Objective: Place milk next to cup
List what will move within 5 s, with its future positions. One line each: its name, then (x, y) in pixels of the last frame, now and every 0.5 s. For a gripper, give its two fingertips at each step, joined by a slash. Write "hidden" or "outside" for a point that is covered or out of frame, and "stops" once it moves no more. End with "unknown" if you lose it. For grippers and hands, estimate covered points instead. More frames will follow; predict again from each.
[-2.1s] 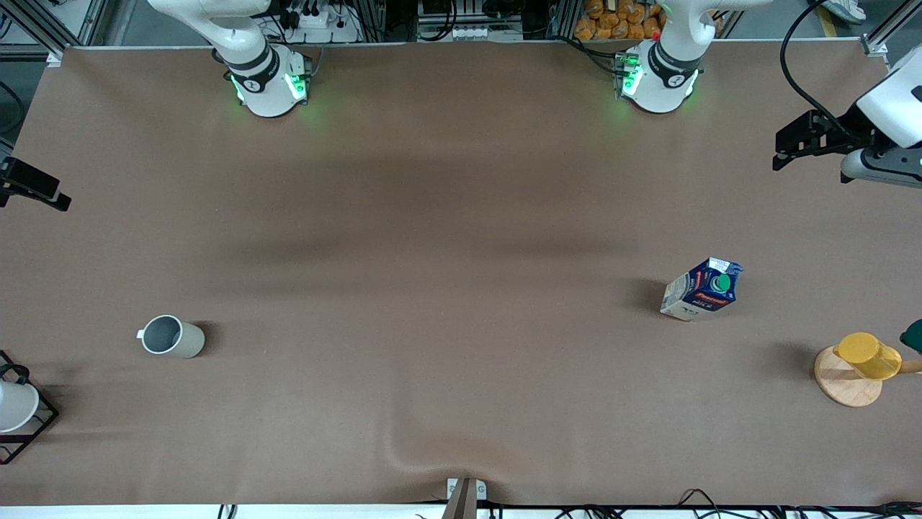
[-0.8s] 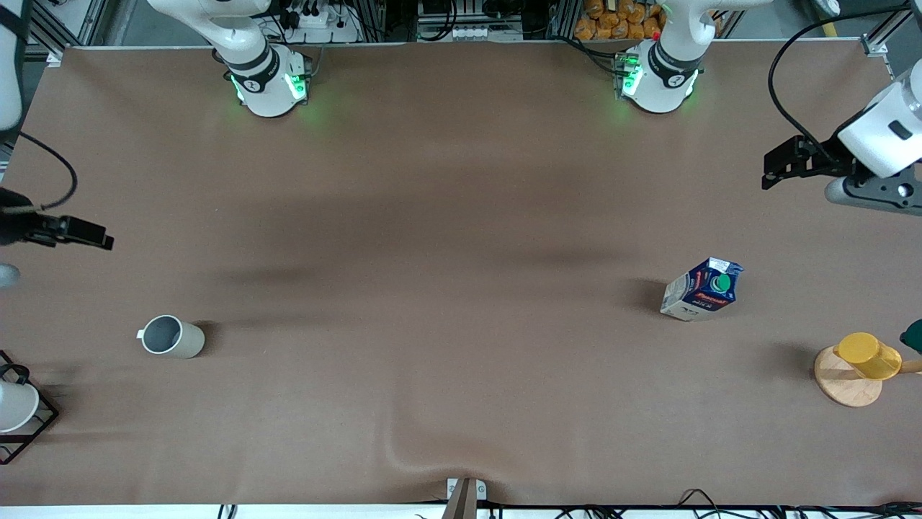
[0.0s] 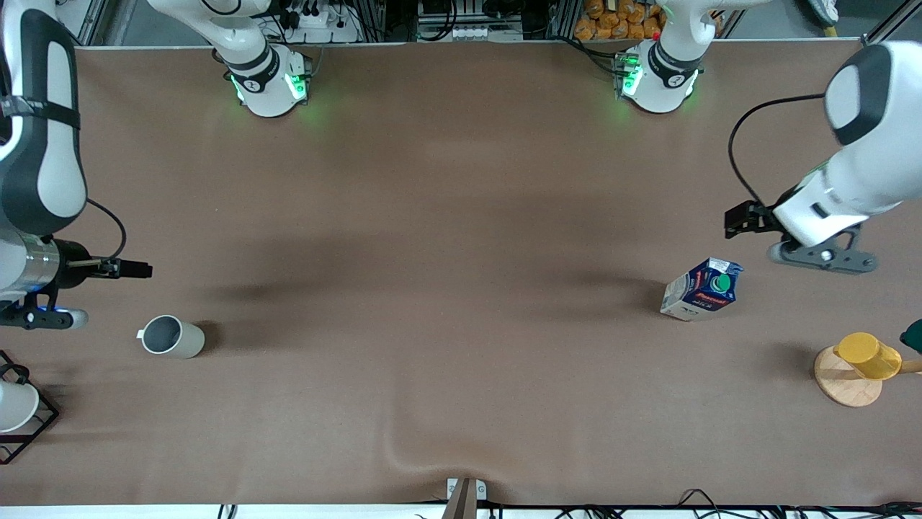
grey mug: (171, 337) (171, 337) (171, 337) (171, 337) (171, 337) (173, 339) (168, 364) (246, 357) (363, 316) (400, 300) (418, 292)
blue and white milk carton: (702, 290) (702, 290) (702, 290) (702, 290) (702, 290) (702, 290) (702, 290) (707, 290) (722, 286) (711, 283) (694, 280)
robot's left gripper: (731, 234)/(782, 242) (694, 252)/(741, 265) (700, 271)/(746, 285) (695, 287)/(738, 299) (688, 281)/(730, 293) (694, 278)/(737, 290) (695, 277)/(732, 287) (709, 281)/(728, 286) (731, 273)/(752, 277) (727, 274)/(748, 276) (713, 273)/(734, 275)
robot's right gripper: (102, 268)/(148, 271) (109, 310)/(155, 298) (125, 352)/(164, 324) (135, 362)/(166, 328) (138, 366)/(166, 334) (160, 356)/(166, 349) (145, 385)/(146, 383) (230, 377)/(231, 375) (353, 326)/(355, 325) (422, 278)/(424, 278) (426, 280)/(428, 280)

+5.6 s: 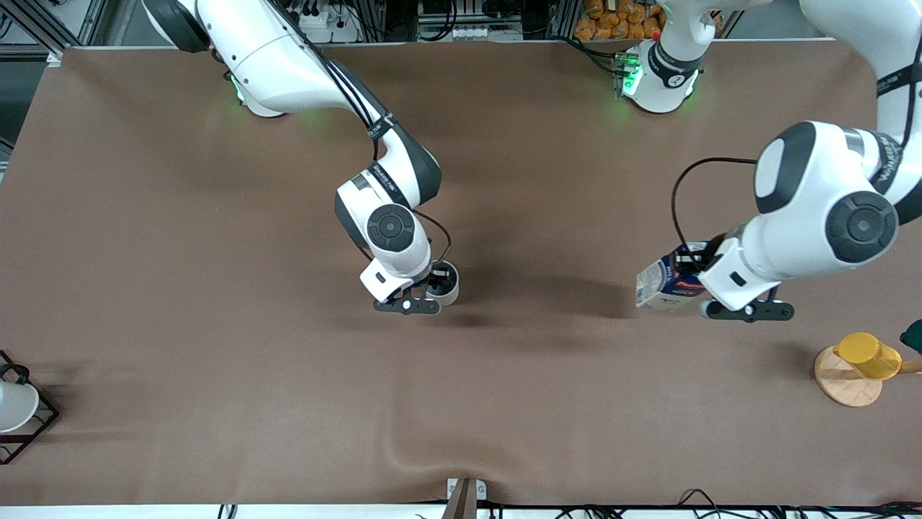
blue and white milk carton: (674, 277) (595, 239) (524, 207) (475, 194) (450, 212) (446, 224) (444, 230) stops
robot's left gripper: (677, 267)/(698, 267) (596, 225)/(617, 223) (505, 183)/(524, 180) (458, 182)/(476, 180) (441, 200)/(459, 198) (436, 209)/(453, 208) (435, 218)/(456, 216) (424, 224)/(464, 221) (452, 223)/(499, 217) (612, 252)/(664, 243) (688, 227)/(743, 225)
robot's right gripper: (409, 283)/(433, 284) (339, 298)/(383, 300) (184, 317)/(230, 310) (91, 286)/(140, 277) (36, 238)/(94, 227) (3, 217)/(66, 208) outside/(58, 195) outside/(52, 173) (1, 162)/(64, 158) stops

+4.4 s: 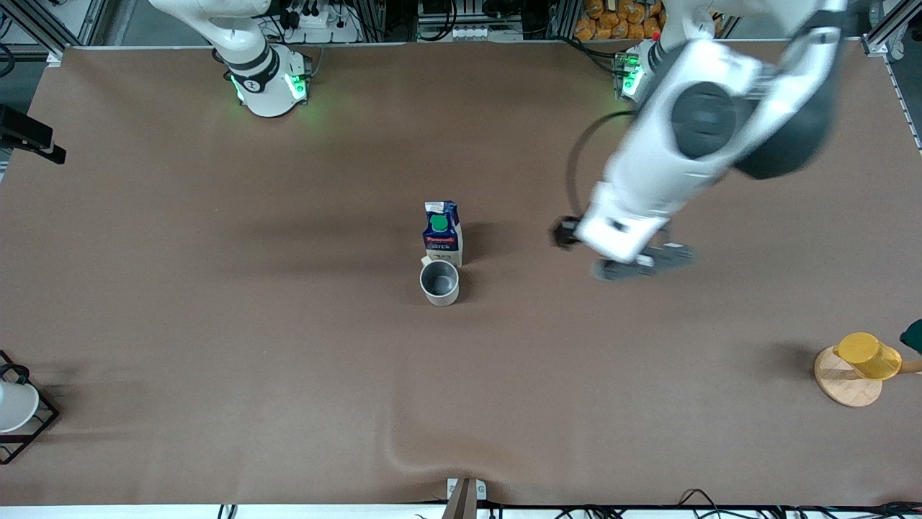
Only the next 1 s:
robot's left gripper: (570, 246)/(621, 236) (673, 236)/(727, 231) (742, 199)/(802, 206)

